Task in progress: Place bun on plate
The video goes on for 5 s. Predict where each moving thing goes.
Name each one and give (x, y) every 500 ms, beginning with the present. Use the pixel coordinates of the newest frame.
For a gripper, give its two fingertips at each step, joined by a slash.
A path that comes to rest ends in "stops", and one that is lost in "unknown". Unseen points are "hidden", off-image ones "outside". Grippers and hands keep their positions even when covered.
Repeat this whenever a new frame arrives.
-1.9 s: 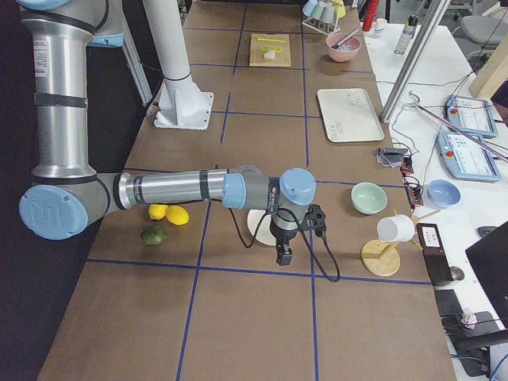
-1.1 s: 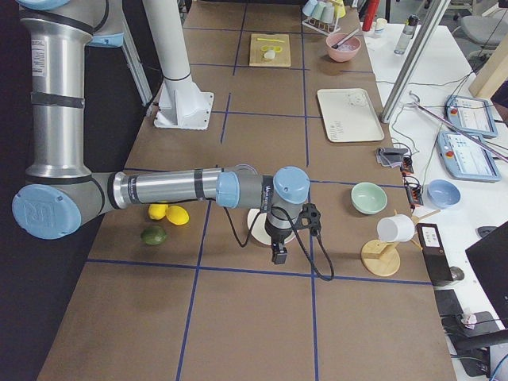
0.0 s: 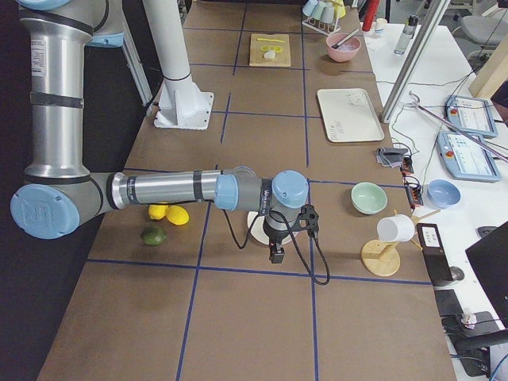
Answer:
round cream plate: (272, 225) (272, 225) (272, 225) (273, 224) (274, 223) (274, 222) (276, 217) (285, 200) (294, 183) (300, 159) (306, 135)
robot's right gripper: (269, 231)/(272, 258) (272, 227)/(274, 253) (275, 230)/(274, 253) (272, 231)/(270, 252) (271, 232)/(269, 253) (271, 239)/(269, 248) (271, 238)/(271, 239) (279, 217)/(278, 218) (290, 203)/(289, 204) (294, 181)/(294, 182) (301, 151)/(300, 152)

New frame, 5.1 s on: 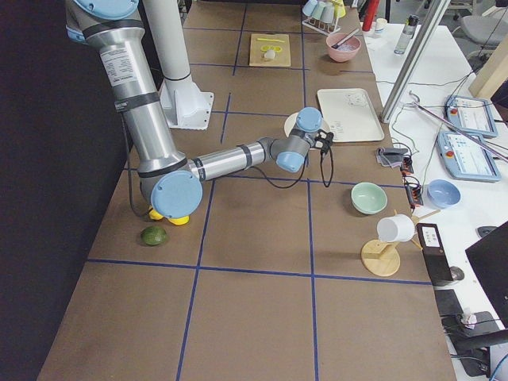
round cream plate: (307, 129) (300, 122) (293, 115) (288, 112) stops
small white bun: (270, 55) (270, 55) (270, 55) (270, 55) (270, 55) (270, 55) (270, 55) (270, 55) (270, 55) (272, 55) (273, 73)
robot's left gripper: outside outside outside outside (275, 5)/(274, 10) (273, 32)/(269, 39) (272, 45)/(268, 53) (269, 49)/(266, 57) (268, 53)/(266, 57) (270, 54)/(269, 56) (276, 64)/(276, 66)
robot's right gripper: (300, 144)/(300, 145) (292, 125)/(291, 126) (284, 123)/(284, 124) (281, 121)/(280, 126) (296, 115)/(288, 131) (304, 144)/(297, 163) (302, 168)/(298, 189) stops

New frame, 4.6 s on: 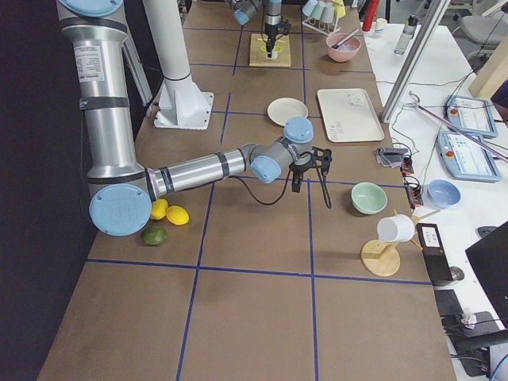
small white bun: (272, 55) (274, 76) (276, 95) (282, 110) stops
robot's left gripper: (271, 54)/(270, 56) (275, 68)/(274, 69) (275, 96)/(275, 98) (280, 108)/(280, 111) (281, 110)/(281, 114) (281, 109)/(281, 115) (282, 105)/(281, 115) (285, 95)/(285, 106) (291, 58)/(288, 67) (295, 18)/(290, 26) outside/(290, 2)
robot's right gripper: (301, 168)/(298, 189) (301, 168)/(297, 189) (301, 169)/(297, 189) (301, 169)/(297, 190) (301, 169)/(297, 190) (300, 169)/(297, 190) (300, 169)/(296, 190) (300, 169)/(296, 190) (302, 173)/(298, 194) (296, 191)/(293, 215) (276, 224)/(276, 250)

